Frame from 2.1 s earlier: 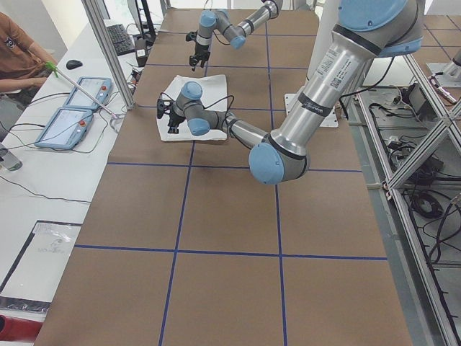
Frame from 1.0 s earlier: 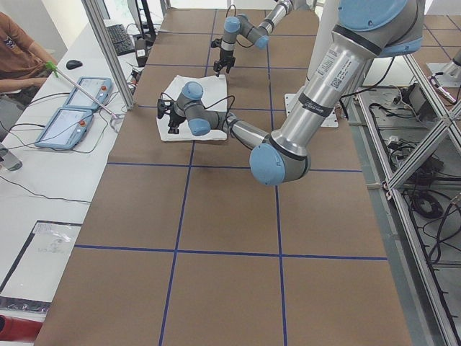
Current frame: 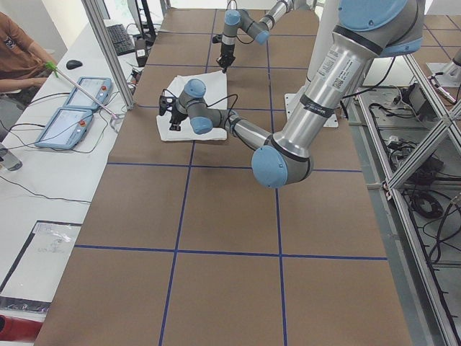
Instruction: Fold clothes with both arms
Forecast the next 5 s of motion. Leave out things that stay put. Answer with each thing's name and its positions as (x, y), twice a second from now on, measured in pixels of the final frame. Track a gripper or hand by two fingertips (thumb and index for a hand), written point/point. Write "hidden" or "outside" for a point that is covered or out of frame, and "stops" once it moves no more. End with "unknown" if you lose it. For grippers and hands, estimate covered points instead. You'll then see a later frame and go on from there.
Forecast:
white T-shirt: (194, 107) (213, 95) (237, 88) (241, 86) (241, 86) (241, 86) (241, 86) (240, 87) (230, 94) (213, 102) (204, 107)
human hand on the left: (45, 78)/(47, 81) (45, 78)/(47, 81) (45, 78)/(47, 81) (45, 78)/(47, 81) (45, 78)/(47, 81) (45, 78)/(47, 81) (45, 77)/(47, 80) (44, 77)/(47, 80) (43, 79)/(45, 82) (42, 82)/(44, 84) (35, 80)/(37, 83)
robot's left gripper: (171, 130)/(171, 124) (185, 119)/(185, 112) (213, 105)/(211, 98) (233, 106)/(229, 98) (241, 118)/(237, 108) (241, 123)/(237, 114) (239, 122)/(236, 115) (234, 119)/(234, 118) (203, 120)/(203, 120) (158, 116)/(158, 116) (149, 114)/(149, 110)
robot's right gripper: (223, 74)/(224, 74) (249, 61)/(249, 61) (281, 59)/(281, 59) (269, 59)/(274, 56) (228, 55)/(238, 52) (222, 55)/(232, 52) (221, 56)/(232, 53) (221, 57)/(231, 54) (221, 57)/(231, 54) (218, 60)/(228, 57) (217, 61)/(227, 59)

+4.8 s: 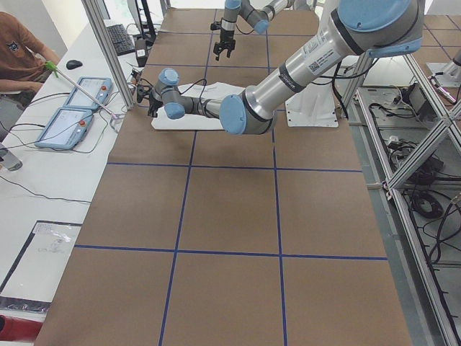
human hand on the left: (41, 83)/(43, 86) (26, 75)/(27, 79) (12, 67)/(14, 73) (24, 70)/(26, 75) (35, 73)/(37, 76) (45, 76)/(48, 78) stops
human hand on the right: outside outside (43, 61)/(40, 66) (46, 62)/(44, 66) (48, 62)/(49, 66) (50, 63)/(53, 66) outside outside outside outside outside
robot's left gripper: (150, 115)/(150, 114) (153, 112)/(153, 104) (163, 113)/(164, 104) (164, 113)/(164, 104) (164, 114)/(164, 104) (165, 113)/(165, 104) (165, 113)/(165, 103) (165, 113)/(165, 103) (166, 112)/(166, 102) (171, 113)/(171, 103) (215, 111)/(212, 101)
robot's right gripper: (217, 61)/(228, 58) (219, 65)/(229, 62) (232, 81)/(241, 77) (240, 89)/(249, 84) (243, 90)/(251, 85) (243, 91)/(252, 86) (244, 92)/(251, 88) (244, 92)/(251, 88) (247, 92)/(249, 91) (249, 90)/(249, 90) (250, 88)/(250, 87)

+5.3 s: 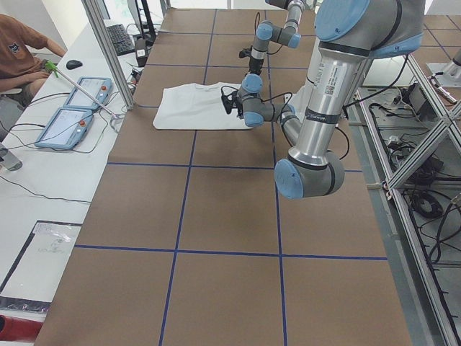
white T-shirt: (205, 107) (205, 107) (205, 107) (205, 107) (211, 107) (218, 107) (225, 107) (219, 109) (215, 109) (211, 110) (208, 110)
robot's left gripper: (237, 116)/(233, 106) (249, 126)/(245, 117) (251, 129)/(247, 120) (254, 129)/(250, 122) (253, 125)/(253, 124) (259, 118)/(259, 117) (274, 103)/(274, 103) (247, 97)/(247, 97) (209, 105)/(209, 105) (194, 115)/(194, 115) (174, 128)/(174, 119)
robot's right gripper: (250, 88)/(250, 87) (250, 88)/(250, 87) (250, 88)/(250, 87) (250, 87)/(250, 87) (250, 87)/(250, 87) (252, 85)/(252, 85) (264, 74)/(265, 74) (244, 72)/(244, 72) (214, 75)/(214, 75) (199, 83)/(200, 82) (181, 75)/(187, 71)

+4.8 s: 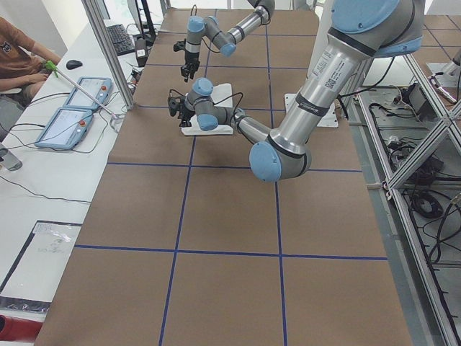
robot's left gripper: (183, 124)/(182, 120) (167, 137)/(169, 124) (157, 165)/(167, 149) (150, 186)/(165, 169) (152, 206)/(168, 188) (149, 231)/(165, 210) (154, 233)/(166, 210) (159, 230)/(170, 207) (160, 223)/(171, 199) (166, 226)/(177, 202) (166, 228)/(177, 204)
robot's right gripper: (189, 83)/(193, 81) (178, 59)/(185, 53) (190, 35)/(191, 28) (201, 19)/(202, 13) (205, 14)/(206, 8) (213, 15)/(213, 9) stops

